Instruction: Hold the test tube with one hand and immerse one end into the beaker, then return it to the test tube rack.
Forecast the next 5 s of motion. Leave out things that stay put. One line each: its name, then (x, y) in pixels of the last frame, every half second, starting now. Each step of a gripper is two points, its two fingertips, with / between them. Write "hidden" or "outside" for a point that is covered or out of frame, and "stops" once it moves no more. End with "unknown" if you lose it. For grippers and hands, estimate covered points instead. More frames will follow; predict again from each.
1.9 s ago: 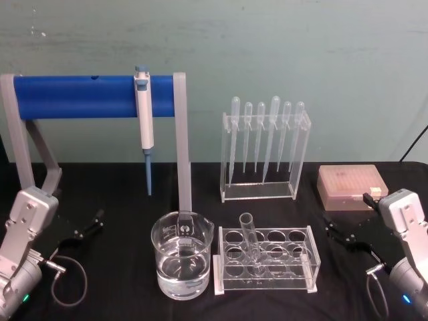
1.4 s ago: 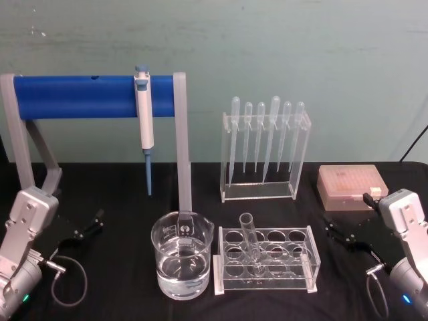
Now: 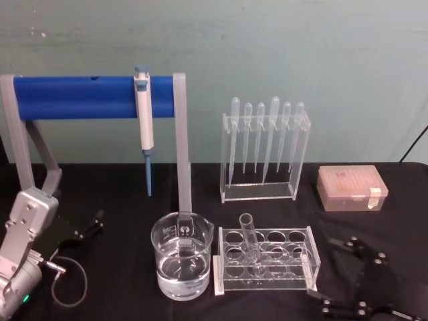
glass test tube: (252, 245) (252, 245) (252, 245) (252, 245) (257, 235) (265, 215) (273, 192) (275, 187) stops
robot's right gripper: (312, 292)/(332, 244) (258, 279)/(275, 230) (238, 252)/(259, 210) (234, 240)/(249, 212) (241, 230)/(247, 220) (255, 196)/(262, 188) (266, 167)/(273, 161) stops

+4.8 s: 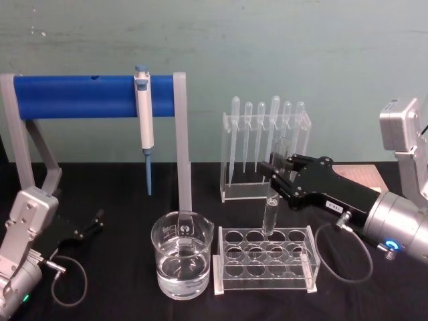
glass test tube: (275, 187) (275, 187) (275, 187) (275, 187) (275, 187) (258, 181) (206, 173) (182, 194) (181, 214) (184, 233) (183, 230)
robot's right gripper: (265, 167)/(272, 160) (265, 167)/(272, 160) (264, 167)/(272, 160) (264, 167)/(272, 160) (264, 167)/(272, 160) (253, 164)/(261, 156) (187, 153)/(195, 145) (166, 173)/(173, 165) (170, 207)/(177, 199) (172, 220)/(178, 212) (171, 216)/(177, 208)

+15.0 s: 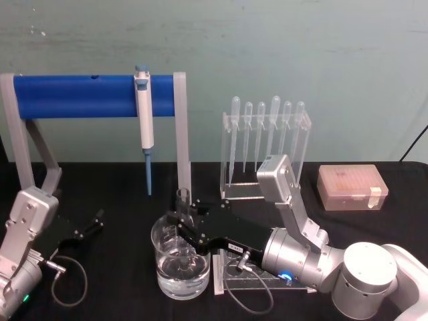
glass test tube: (183, 230) (183, 230) (183, 230) (183, 230) (183, 230) (183, 230) (183, 230) (183, 230) (183, 230) (184, 225) (185, 216)

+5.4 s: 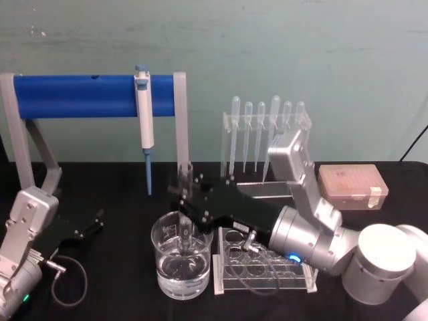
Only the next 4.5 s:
glass test tube: (185, 209) (202, 160) (261, 175) (264, 201) (263, 212) (262, 219) (258, 228) (255, 232) (253, 232) (251, 231)
robot's right gripper: (172, 192)/(179, 183) (189, 142)/(197, 133) (249, 154)/(257, 146) (253, 182)/(261, 175) (253, 193)/(261, 186) (250, 200)/(258, 193) (248, 211)/(256, 204) (242, 223)/(251, 214) (235, 210)/(260, 185) (314, 161)/(361, 144)

